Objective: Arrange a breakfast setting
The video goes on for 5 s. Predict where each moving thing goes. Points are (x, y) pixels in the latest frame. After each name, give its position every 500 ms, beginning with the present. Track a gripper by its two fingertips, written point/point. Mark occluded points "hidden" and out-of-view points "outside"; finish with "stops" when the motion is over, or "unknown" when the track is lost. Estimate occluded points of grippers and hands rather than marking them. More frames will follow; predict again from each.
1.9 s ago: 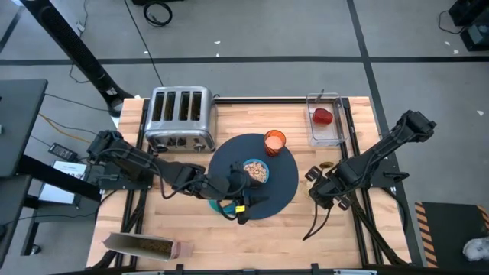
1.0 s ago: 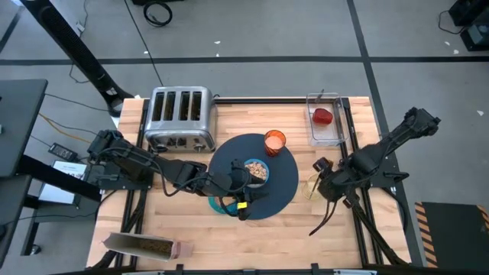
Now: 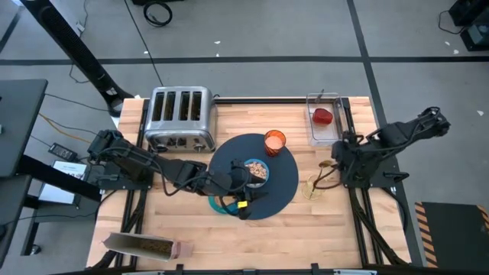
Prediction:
gold spoon: (319, 178) (319, 178) (319, 178) (320, 176) (322, 170) (323, 167) (311, 167) (284, 171) (266, 169) (262, 162) (262, 158)
robot's left gripper: (266, 182)/(269, 193) (266, 181)/(269, 192) (266, 181)/(269, 192) (267, 178)/(270, 190) (267, 176)/(270, 188) (267, 173)/(271, 185) (275, 176)/(278, 187) (277, 173)/(280, 184) (273, 160)/(277, 169) (274, 158)/(276, 160) (275, 156)/(275, 156)
robot's right gripper: (330, 167)/(331, 158) (324, 165)/(324, 159) (323, 163)/(323, 161) (323, 162)/(323, 161) (326, 156)/(326, 156) (332, 147)/(332, 146) (314, 150)/(314, 149) (284, 169)/(284, 169) (275, 164)/(275, 163) (273, 159)/(273, 158) (272, 160)/(272, 154)

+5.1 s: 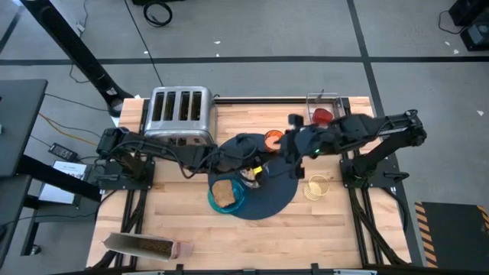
gold spoon: (262, 157) (260, 146) (254, 137) (254, 138) (254, 137) (254, 137) (257, 138) (278, 150) (286, 175) (281, 182) (281, 180)
robot's left gripper: (274, 153)/(275, 154) (271, 129)/(272, 130) (261, 119)/(262, 119) (264, 123)/(264, 123) (263, 122)/(264, 122) (263, 121)/(264, 122) (263, 124)/(270, 127) (245, 122)/(255, 130) (225, 131)/(234, 142) (224, 137)/(232, 149) (222, 138)/(231, 150)
robot's right gripper: (273, 154)/(273, 145) (298, 136)/(301, 127) (268, 147)/(272, 141) (259, 148)/(264, 143) (261, 142)/(264, 139) (261, 142)/(262, 141) (264, 141)/(265, 140) (274, 152)/(275, 152) (285, 181)/(286, 181) (281, 185)/(282, 185) (282, 185)/(283, 185)

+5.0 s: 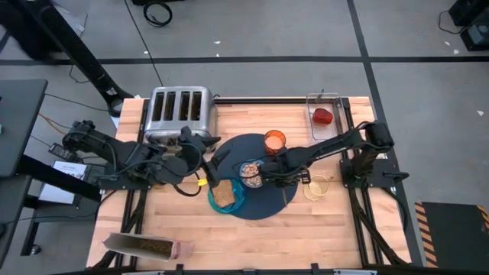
robot's right gripper: (282, 185)/(283, 185) (286, 184)/(287, 184) (284, 181)/(285, 181) (283, 181)/(284, 181) (282, 182)/(283, 182) (280, 182)/(283, 182) (280, 182)/(283, 182) (286, 171)/(289, 171) (297, 146)/(300, 147) (303, 124)/(307, 124) (308, 115)/(311, 114)

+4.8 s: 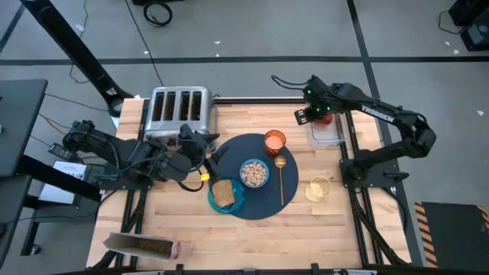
robot's right gripper: (306, 118)/(309, 117) (311, 110)/(313, 108) (312, 111)/(314, 109) (312, 116)/(315, 111) (310, 114)/(313, 109) (314, 112)/(319, 107) (314, 112)/(318, 108) (316, 111)/(317, 110) (317, 107)/(317, 107) (316, 103)/(316, 103) (317, 103)/(318, 103)

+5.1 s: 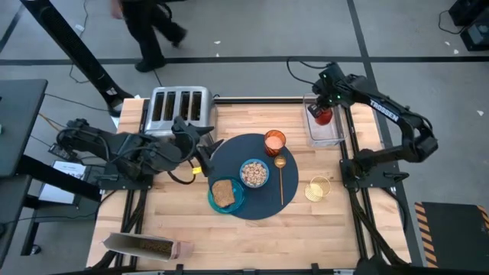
red apple: (323, 115) (319, 124) (306, 133) (289, 139) (267, 142) (246, 144) (236, 146) (234, 147) (232, 148) stops
robot's left gripper: (215, 127)/(224, 139) (211, 125)/(220, 137) (211, 125)/(219, 137) (212, 128)/(220, 141) (212, 134)/(220, 147) (212, 145)/(218, 159) (211, 152)/(216, 167) stops
robot's right gripper: (317, 103)/(318, 103) (314, 109)/(314, 109) (301, 120)/(302, 120) (285, 127)/(286, 127) (265, 126)/(265, 126) (240, 129)/(240, 129) (226, 137)/(226, 137) (223, 136)/(223, 136) (223, 137)/(223, 137) (223, 139)/(223, 138) (222, 142)/(223, 139)

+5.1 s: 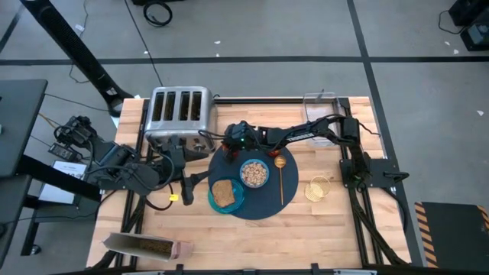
robot's left gripper: (211, 156)/(215, 170) (211, 156)/(215, 170) (211, 156)/(215, 170) (211, 155)/(215, 170) (213, 155)/(218, 170) (233, 149)/(235, 157) (246, 134)/(246, 135) (246, 124)/(246, 124) (245, 123)/(245, 124) (239, 130)/(240, 130) (234, 131)/(234, 132)
robot's right gripper: (221, 141)/(223, 139) (219, 139)/(222, 134) (220, 125)/(223, 119) (233, 112)/(235, 106) (251, 136)/(251, 128) (265, 163)/(264, 161) (280, 154)/(280, 154) (297, 149)/(297, 148) (291, 147)/(291, 147) (302, 144)/(302, 144) (303, 146)/(303, 145)

